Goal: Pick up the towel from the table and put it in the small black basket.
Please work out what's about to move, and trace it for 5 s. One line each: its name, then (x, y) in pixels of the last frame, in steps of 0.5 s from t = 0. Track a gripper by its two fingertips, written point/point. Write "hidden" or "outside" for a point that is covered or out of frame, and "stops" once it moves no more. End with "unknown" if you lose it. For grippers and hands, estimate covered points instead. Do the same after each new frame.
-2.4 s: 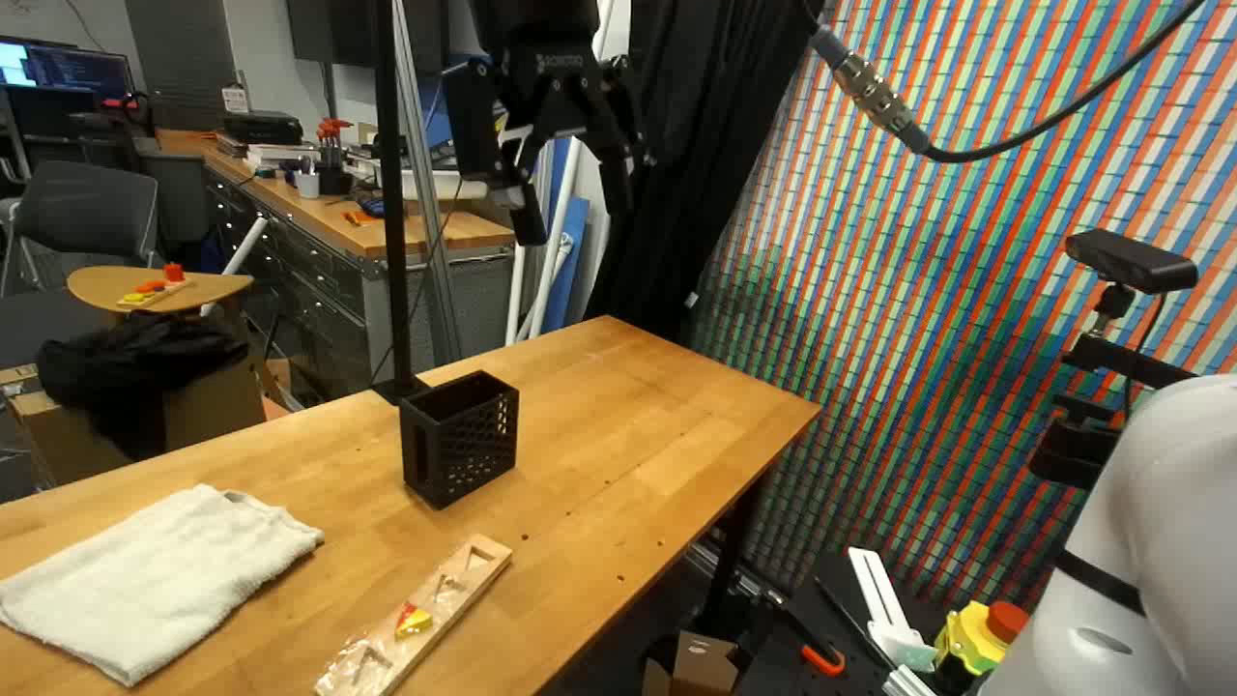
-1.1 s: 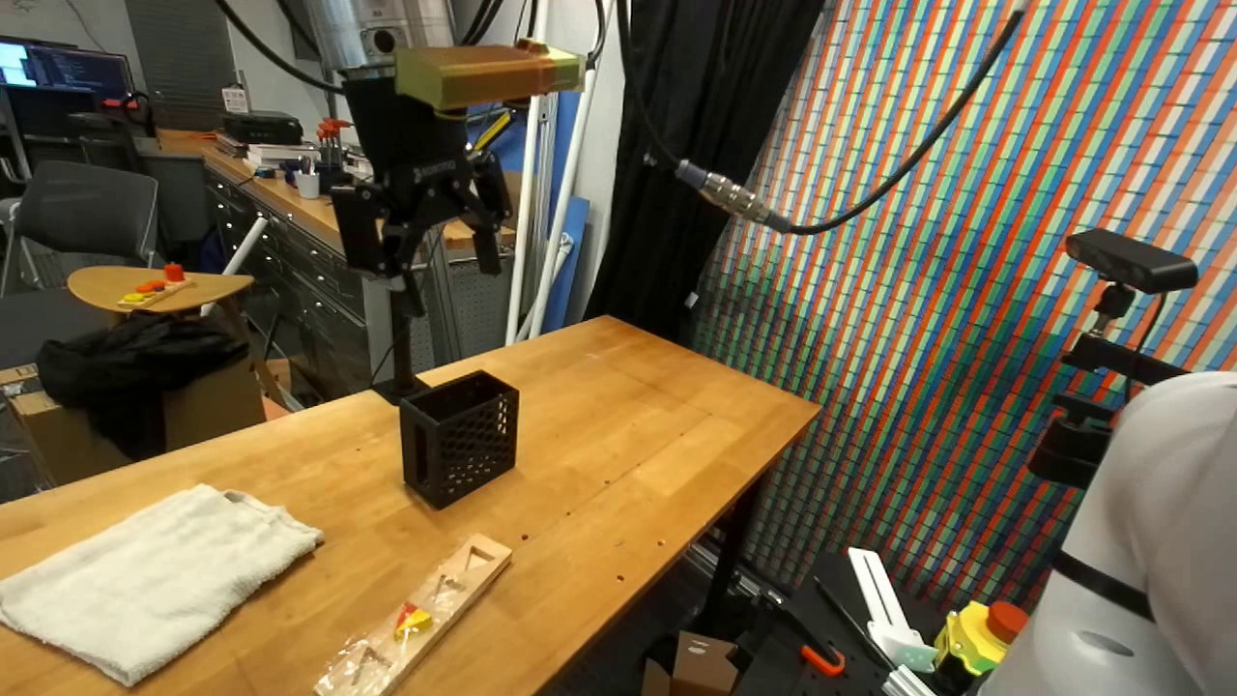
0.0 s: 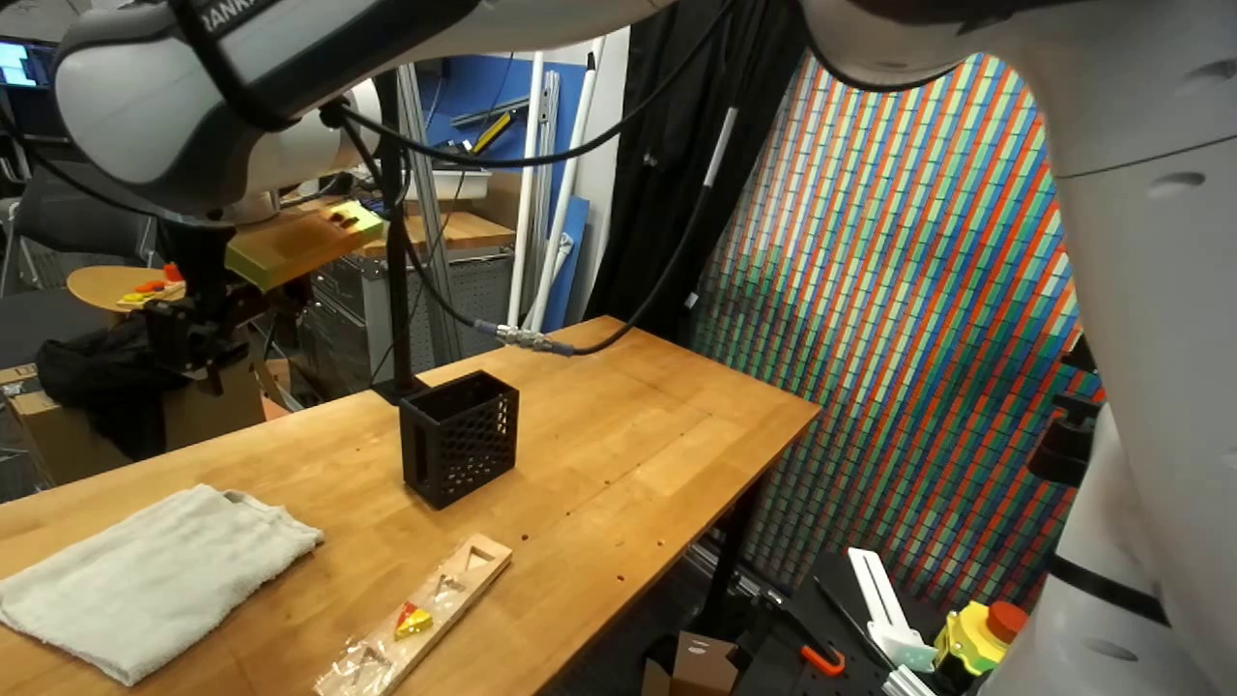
white towel: (155, 578) (155, 578) (155, 578) (155, 580) (155, 584) (154, 583) (166, 550) (228, 470) (345, 401) (455, 338) (465, 360)
gripper: (287, 345)/(217, 388) (231, 404)/(158, 453) (187, 487)/(104, 543) (202, 552)/(123, 612) (195, 563)/(133, 612) (169, 586)/(150, 600) (165, 551)/(162, 553) (236, 462)/(233, 463) (367, 379)/(365, 380) (456, 336)/(455, 337) (480, 364)/(479, 364)

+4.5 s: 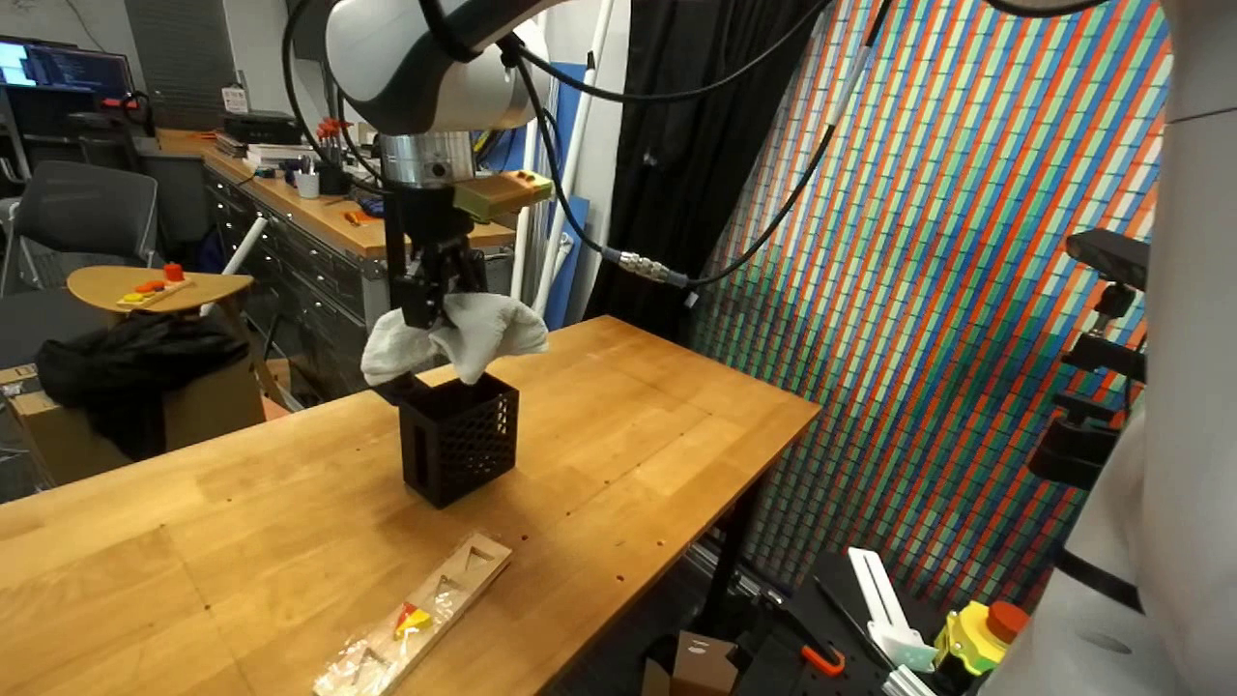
white towel: (454, 336) (464, 359) (474, 381) (459, 393) (466, 394) (467, 394) (469, 396) (465, 401) (460, 399) stops
gripper: (453, 336)/(452, 337) (480, 361)/(479, 362) (477, 386)/(476, 386) (457, 398)/(456, 399) (472, 408)/(471, 408) (470, 406)/(469, 406) (472, 402)/(471, 403) (468, 416)/(467, 417) (452, 423)/(451, 424) (457, 420)/(443, 425) (461, 389)/(424, 406)

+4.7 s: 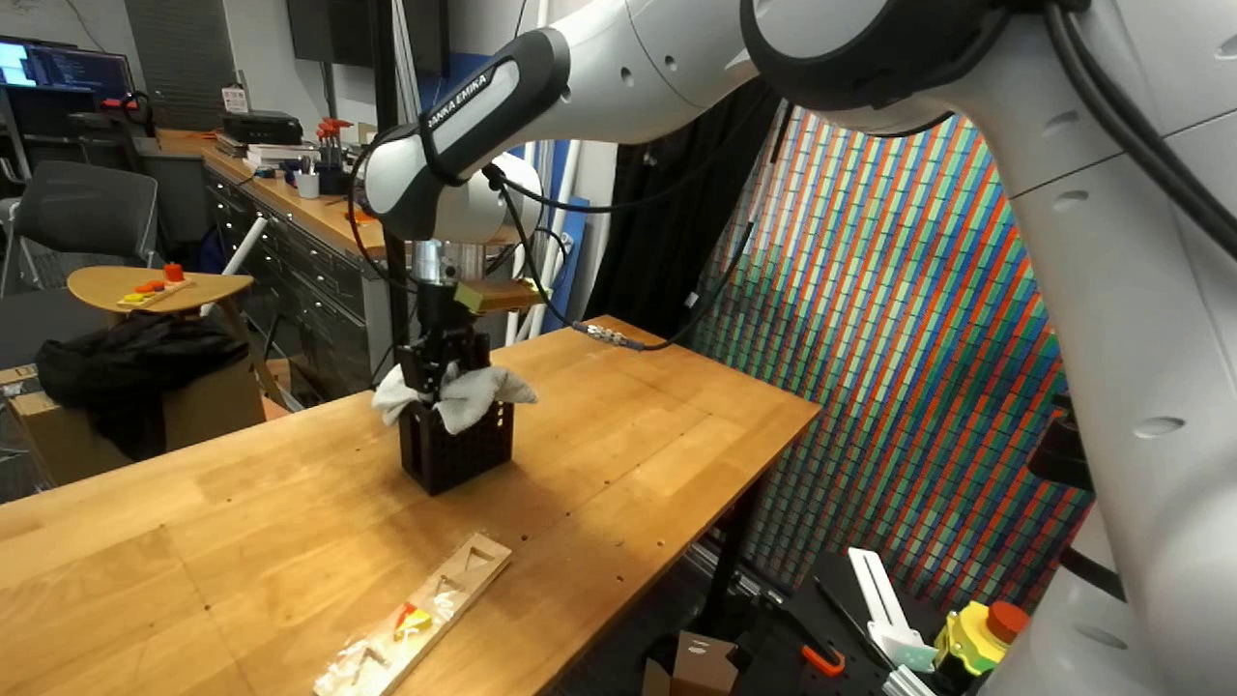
gripper: (460, 407)/(435, 417) (463, 375)/(420, 397) (466, 347)/(440, 363) (447, 353)/(445, 355) (440, 366)/(440, 366) (445, 386)/(445, 386) (458, 412)/(458, 412) (450, 438)/(449, 438) (449, 435)/(449, 435) (438, 410)/(437, 410) (434, 388)/(433, 388)

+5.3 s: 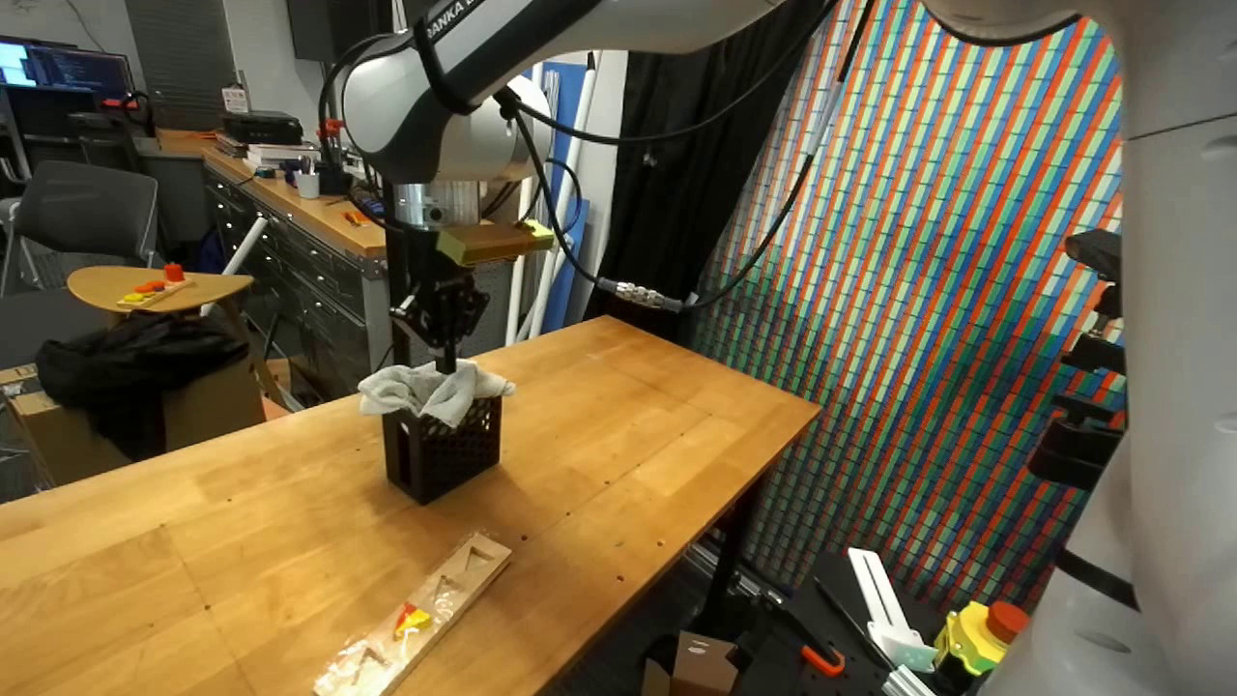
white towel: (437, 392) (437, 392) (435, 392) (432, 392) (428, 394) (423, 396) (412, 410) (408, 425) stops
gripper: (448, 371)/(448, 371) (458, 376)/(457, 377) (469, 397)/(468, 397) (479, 397)/(478, 398) (459, 386)/(458, 386) (452, 394)/(451, 394) (441, 436)/(441, 436) (433, 461)/(433, 461) (425, 428)/(424, 428) (408, 368)/(408, 368) (385, 345)/(384, 346)

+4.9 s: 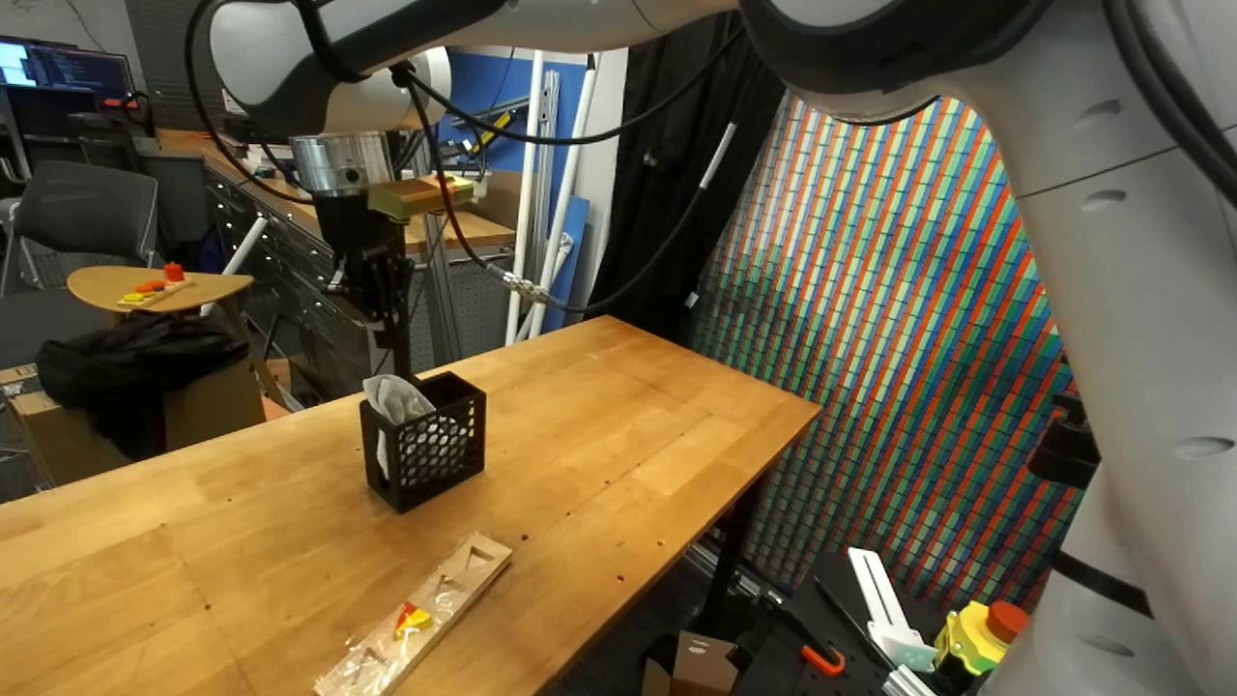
white towel: (406, 421) (406, 421) (407, 421) (409, 424) (410, 427) (410, 428) (412, 431) (415, 435) (417, 443) (421, 449) (425, 451)
gripper: (392, 345)/(391, 345) (376, 360)/(375, 360) (377, 378)/(376, 378) (390, 389)/(389, 389) (396, 396)/(395, 396) (398, 395)/(398, 395) (414, 396)/(414, 396) (418, 403)/(418, 404) (418, 416)/(417, 416) (437, 434)/(436, 435) (439, 441)/(439, 442)

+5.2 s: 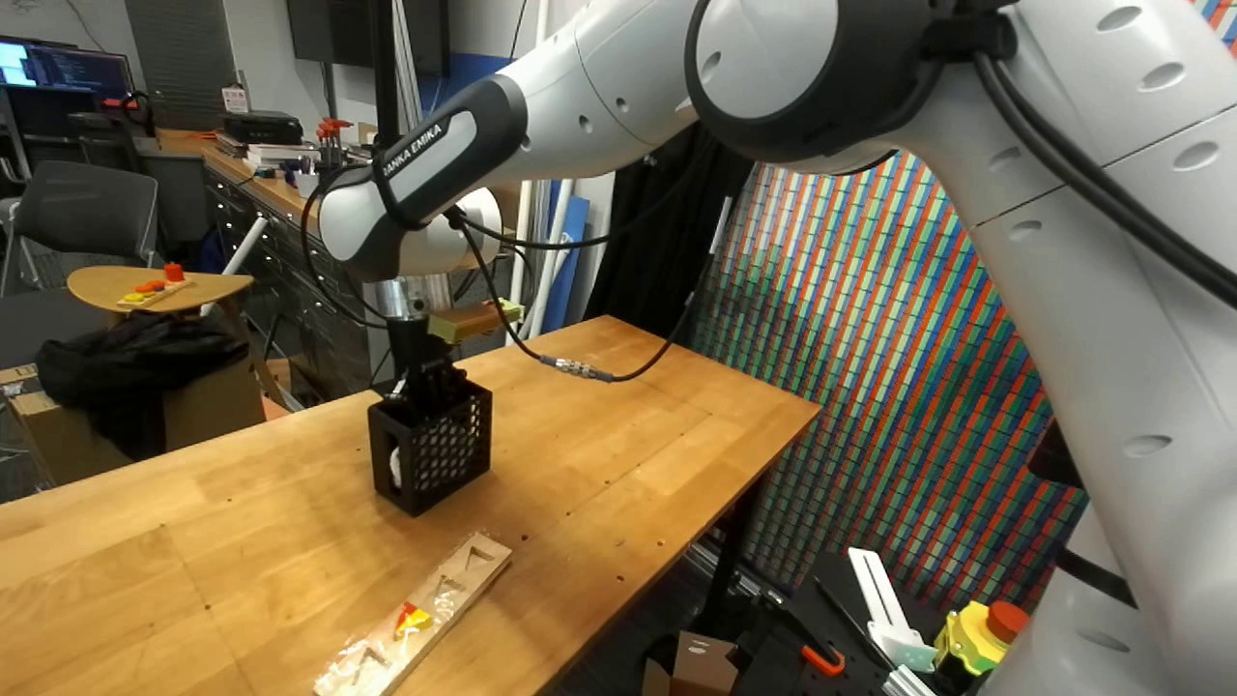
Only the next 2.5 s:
gripper: (440, 446)/(439, 446) (442, 451)/(441, 452) (433, 431)/(432, 432) (436, 370)/(434, 371) (472, 334)/(469, 336) (500, 301)/(483, 313)

